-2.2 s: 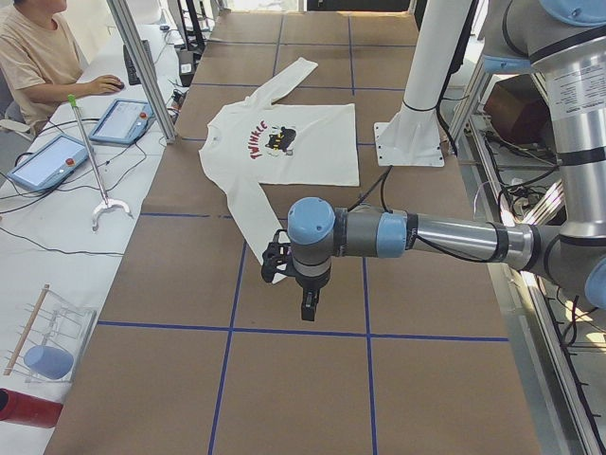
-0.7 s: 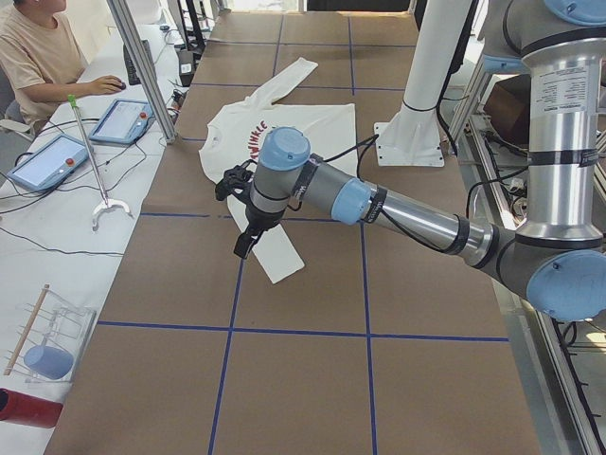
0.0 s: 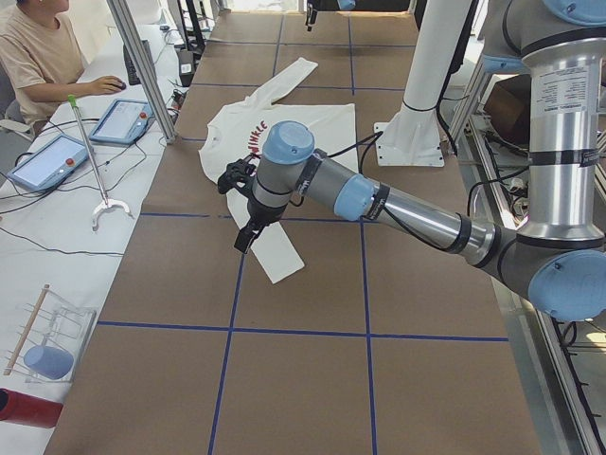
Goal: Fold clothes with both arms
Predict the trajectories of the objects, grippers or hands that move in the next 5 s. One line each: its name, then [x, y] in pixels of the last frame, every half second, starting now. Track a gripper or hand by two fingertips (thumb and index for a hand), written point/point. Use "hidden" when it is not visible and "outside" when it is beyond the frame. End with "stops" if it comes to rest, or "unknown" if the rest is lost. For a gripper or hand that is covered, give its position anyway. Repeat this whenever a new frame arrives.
robot's right gripper: [309, 30]/[307, 24] [301, 50]/[300, 45] [298, 62]/[297, 57] [299, 62]/[298, 58] [300, 62]/[299, 59] [300, 60]/[300, 60] [297, 56]/[296, 56] [283, 52]/[283, 52] [265, 55]/[265, 55] [254, 102]/[255, 101] [252, 130]/[252, 130]

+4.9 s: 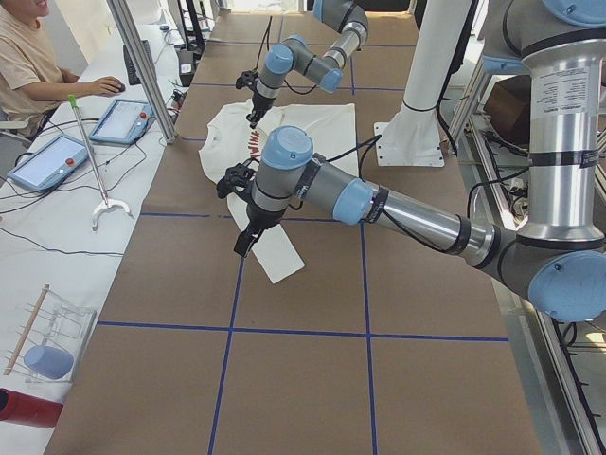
robot's left gripper: [243, 253]/[263, 228] [243, 254]/[264, 229] [233, 240]/[256, 217] [242, 219]/[265, 198] [264, 232]/[285, 214] [281, 258]/[300, 242] [292, 272]/[308, 257] [298, 270]/[310, 259] [298, 269]/[308, 260] [300, 264]/[302, 263] [276, 245]/[277, 245]
robot's right gripper: [253, 127]/[253, 127] [246, 136]/[248, 134] [237, 131]/[252, 120] [240, 100]/[251, 87] [257, 62]/[259, 51] [285, 31]/[281, 21] [295, 22]/[291, 14] stops

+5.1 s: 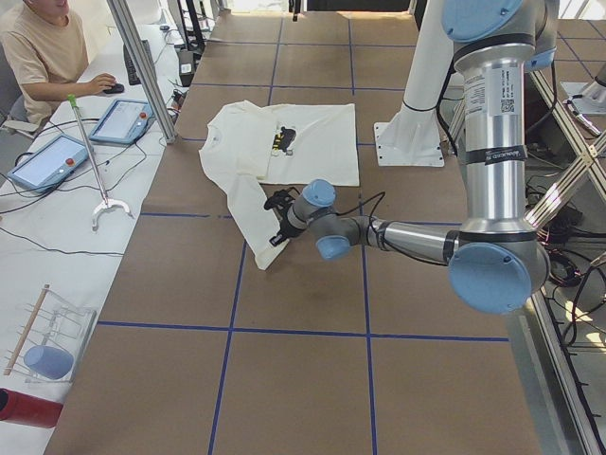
cream long-sleeved shirt: [271, 156] [272, 150] [275, 147] stops
human hand on the left: [110, 80]/[116, 83] [110, 80]/[116, 83] [110, 80]/[116, 83] [100, 67]/[104, 69] [79, 43]/[78, 40] [57, 18]/[52, 12] [53, 12]/[46, 5] [54, 14]/[47, 8] [58, 15]/[55, 7] [61, 16]/[63, 6] [64, 17]/[71, 5]
robot's left gripper: [266, 231]/[266, 231] [248, 160]/[249, 160] [256, 107]/[256, 107] [268, 101]/[268, 100] [273, 98]/[273, 98] [277, 90]/[277, 85] [279, 90]/[284, 76] [283, 121]/[291, 106] [299, 153]/[306, 136] [332, 178]/[332, 162] [351, 181]/[350, 172]
robot's right gripper: [295, 21]/[291, 13] [295, 21]/[291, 13] [295, 21]/[291, 12] [295, 21]/[292, 12] [296, 21]/[292, 12] [295, 21]/[292, 12] [292, 24]/[290, 16] [298, 50]/[299, 45] [324, 75]/[328, 69] [335, 76]/[341, 71] [335, 75]/[340, 70]

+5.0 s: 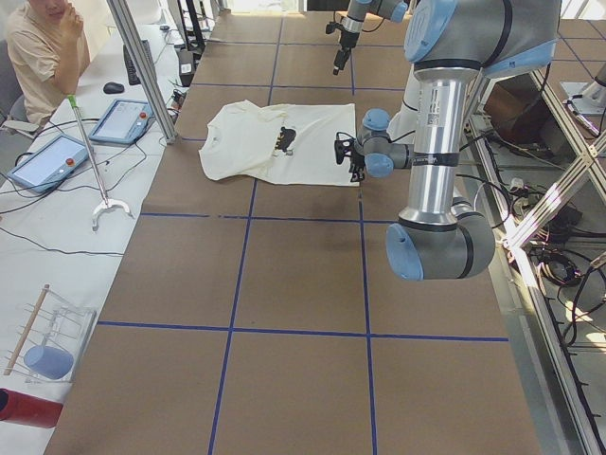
human hand on the left: [64, 17]/[71, 5] [64, 18]/[69, 6] [63, 19]/[68, 7] [62, 20]/[67, 8] [62, 20]/[67, 8] [62, 20]/[67, 8] [59, 17]/[63, 6] [73, 32]/[77, 22] [99, 59]/[106, 52] [109, 71]/[117, 68] [111, 76]/[119, 77]
robot's left gripper: [351, 181]/[350, 172] [354, 185]/[353, 176] [355, 187]/[354, 179] [356, 187]/[355, 182] [357, 184]/[357, 184] [357, 181]/[356, 180] [356, 179]/[356, 178] [353, 179]/[353, 179] stops
robot's right gripper: [335, 75]/[340, 70] [335, 75]/[340, 70] [335, 75]/[340, 70] [335, 75]/[340, 70] [335, 75]/[340, 70] [336, 77]/[342, 73] [339, 90]/[345, 86] [343, 101]/[349, 96] [348, 106]/[353, 101] [350, 107]/[354, 104] [352, 106]/[352, 106]

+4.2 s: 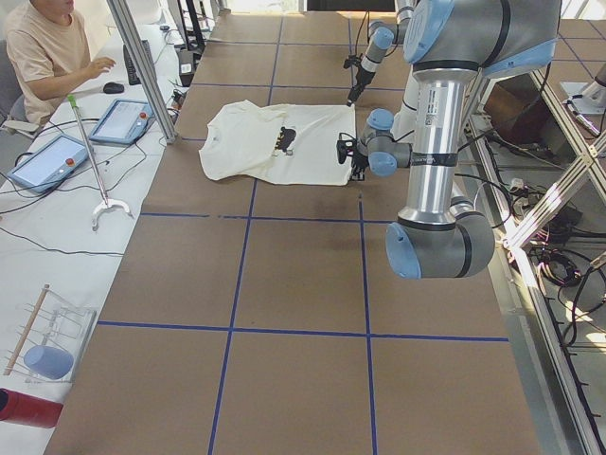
cream long-sleeved shirt: [277, 143] [277, 141] [277, 140] [281, 138] [299, 138] [303, 139] [295, 142] stops
human hand on the left: [108, 68]/[116, 63] [110, 73]/[118, 71] [112, 78]/[120, 80] [110, 79]/[118, 83] [95, 68]/[102, 68] [91, 64]/[98, 62] [97, 64]/[104, 62] [99, 64]/[106, 61] [100, 64]/[107, 60] [101, 66]/[109, 63] [102, 67]/[110, 66]
robot's left gripper: [351, 179]/[351, 179] [351, 179]/[351, 179] [351, 177]/[351, 177] [369, 142]/[369, 142] [380, 122]/[380, 121] [329, 124]/[329, 123] [288, 134]/[289, 134] [266, 156]/[266, 156] [260, 171]/[260, 171] [263, 169]/[266, 164] [298, 175]/[305, 158]
robot's right gripper: [349, 107]/[354, 102] [351, 107]/[353, 106] [352, 105]/[352, 105] [364, 75]/[365, 75] [368, 51]/[368, 51] [340, 53]/[340, 53] [308, 66]/[308, 66] [280, 85]/[280, 85] [270, 97]/[271, 97] [271, 98]/[275, 94] [277, 90]/[282, 80]

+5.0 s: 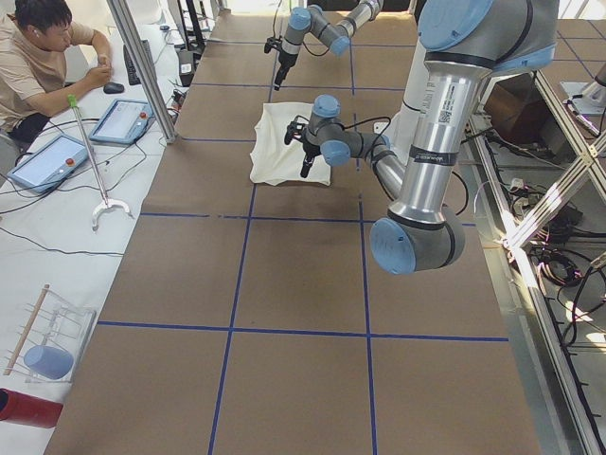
cream long-sleeved shirt: [292, 143] [292, 143] [292, 143] [292, 143] [284, 151] [274, 157] [263, 161] [252, 164] stops
robot's left gripper: [298, 175]/[305, 158] [326, 184]/[328, 171] [327, 186]/[329, 176] [328, 180]/[328, 180] [303, 185]/[303, 184] [244, 194]/[244, 194] [201, 186]/[201, 185] [197, 189]/[201, 183] [209, 189]/[222, 172] [212, 191]/[225, 174] [213, 192]/[225, 175]
robot's right gripper: [277, 90]/[282, 80] [277, 90]/[283, 79] [277, 89]/[283, 79] [277, 89]/[283, 79] [277, 89]/[283, 79] [277, 88]/[283, 78] [279, 84]/[285, 74] [282, 90]/[289, 81] [272, 111]/[281, 105] [268, 129]/[276, 123] [270, 136]/[277, 131]

